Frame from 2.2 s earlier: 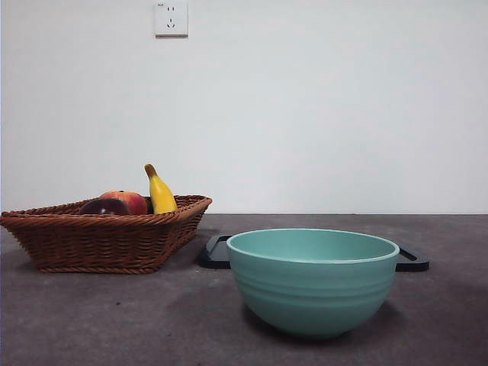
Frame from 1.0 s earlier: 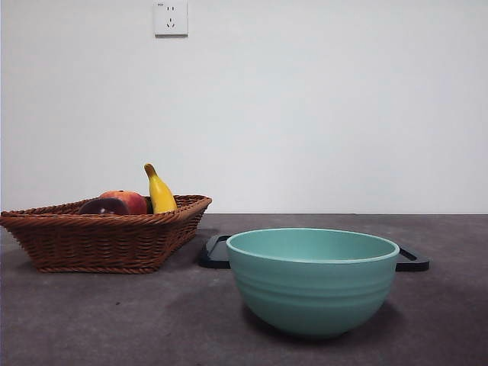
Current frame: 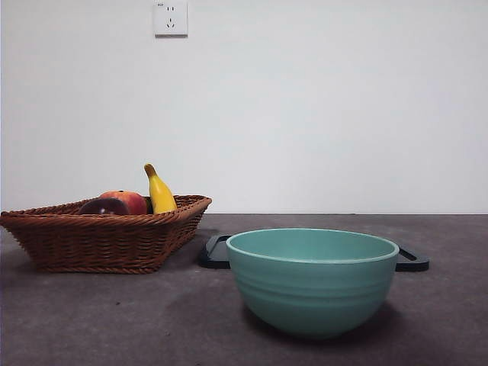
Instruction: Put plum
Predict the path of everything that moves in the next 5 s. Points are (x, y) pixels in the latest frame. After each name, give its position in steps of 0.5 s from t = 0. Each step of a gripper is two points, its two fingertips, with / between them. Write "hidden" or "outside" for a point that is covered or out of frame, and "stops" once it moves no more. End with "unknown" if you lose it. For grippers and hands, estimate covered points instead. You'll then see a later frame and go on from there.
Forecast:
dark purple plum: (104, 222) (104, 222) (104, 222) (104, 222) (104, 222) (104, 222) (104, 222) (104, 222) (104, 222) (104, 222) (107, 198)
left gripper: outside outside outside outside outside outside (20, 101)/(76, 64) (56, 149)/(113, 131) (76, 199)/(131, 189) (82, 222)/(132, 216) (87, 206)/(132, 203)

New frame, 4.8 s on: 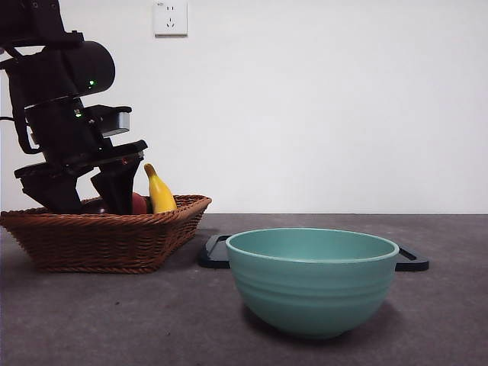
dark purple plum: (104, 222) (113, 155) (207, 73) (299, 187) (309, 265) (316, 269) stops
left gripper: (82, 233)/(129, 230) (96, 160)/(140, 155) (189, 90)/(235, 62) (281, 192)/(336, 180) (294, 266)/(346, 268) (295, 253)/(352, 257) (258, 156)/(302, 151) (174, 23)/(199, 0) (105, 36)/(132, 5) (88, 99)/(117, 21) (88, 99)/(117, 21)
right gripper: outside outside outside outside outside outside outside outside outside (455, 30)/(472, 77) (376, 120)/(416, 150)

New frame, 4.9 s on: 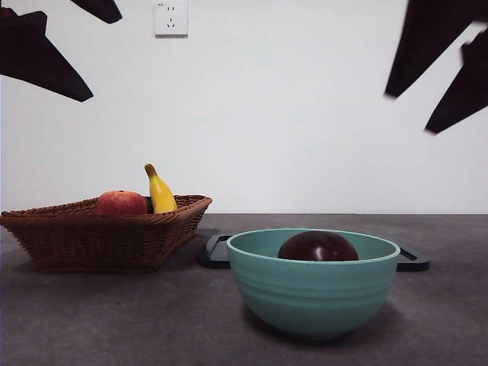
dark purple plum: (318, 269) (318, 269) (316, 267) (304, 256) (287, 209) (296, 195) (299, 219) stops
teal ribbed bowl: (313, 282) (313, 282) (309, 281) (296, 272) (287, 223) (296, 205) (299, 227) stops
left gripper: (88, 99)/(117, 21) (88, 99)/(117, 21) (88, 99)/(117, 21) (88, 99)/(117, 21) (91, 98)/(120, 20) (94, 96)/(123, 19) (94, 96)/(123, 19) (94, 96)/(123, 19) (94, 96)/(123, 19) (94, 96)/(123, 19) (99, 93)/(129, 17)
right gripper: (390, 96)/(430, 132) (343, 182)/(380, 197) (319, 239)/(345, 241) (325, 240)/(334, 238) (321, 197)/(329, 196) (327, 189)/(334, 188) (323, 211)/(339, 215) (335, 133)/(363, 142) (393, 26)/(423, 45) (471, 5)/(486, 39) (479, 11)/(486, 53)

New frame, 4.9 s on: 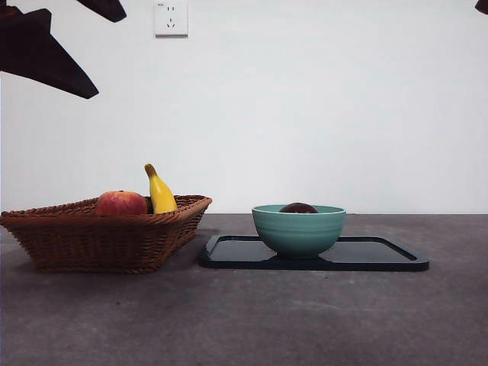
dark purple plum: (298, 222) (298, 222) (298, 222) (298, 222) (298, 222) (298, 222) (297, 222) (300, 219) (304, 122) (189, 14) (137, 58)
left gripper: (94, 96)/(123, 19) (120, 79)/(151, 9) (188, 71)/(223, 24) (254, 131)/(290, 112) (281, 189)/(315, 187) (287, 214)/(320, 214) (286, 222)/(319, 221) (291, 219)/(320, 217) (292, 118)/(324, 113) (174, 10)/(205, 1) (119, 57)/(158, 40)

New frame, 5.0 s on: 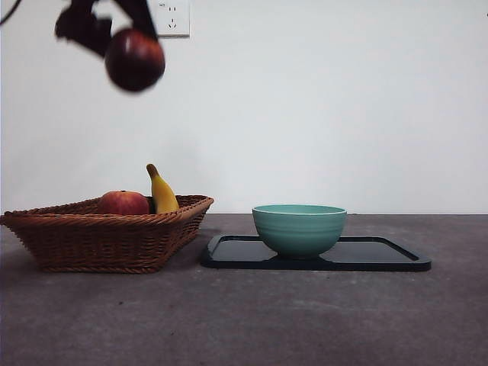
dark purple plum: (135, 60) (115, 142) (101, 210) (105, 222) stops
teal ribbed bowl: (298, 230) (298, 230) (298, 230) (298, 230) (298, 230) (298, 230) (298, 230) (298, 230) (298, 230) (298, 230) (306, 157)
left gripper: (117, 59)/(156, 42) (100, 137)/(138, 129) (89, 204)/(125, 203) (97, 223)/(133, 224) (88, 206)/(129, 203) (89, 76)/(124, 45) (49, 22)/(81, 3) (45, 18)/(76, 0) stops
right gripper: outside outside (484, 14)/(486, 56) (484, 14)/(486, 56) (484, 14)/(486, 56) (477, 10)/(486, 53) (472, 7)/(486, 50) (403, 70)/(430, 99) (336, 154)/(371, 168) (330, 217)/(353, 225) (341, 151)/(350, 154)

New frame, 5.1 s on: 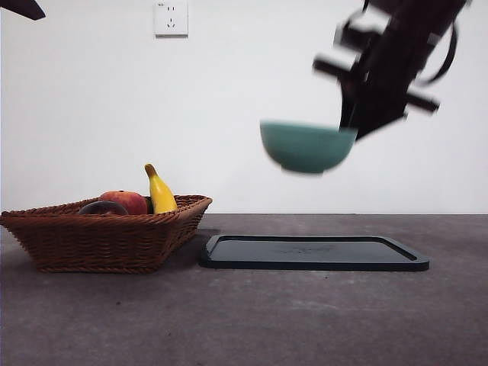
teal ribbed bowl: (307, 146) (317, 131) (323, 216) (322, 265) (314, 276) stops
right gripper: (342, 140)/(349, 143) (360, 108)/(374, 115) (362, 200)/(379, 204) (360, 251)/(378, 253) (344, 203)/(379, 212) (397, 48)/(434, 81) (443, 7)/(471, 51) (465, 19)/(486, 73) (470, 28)/(486, 88) stops

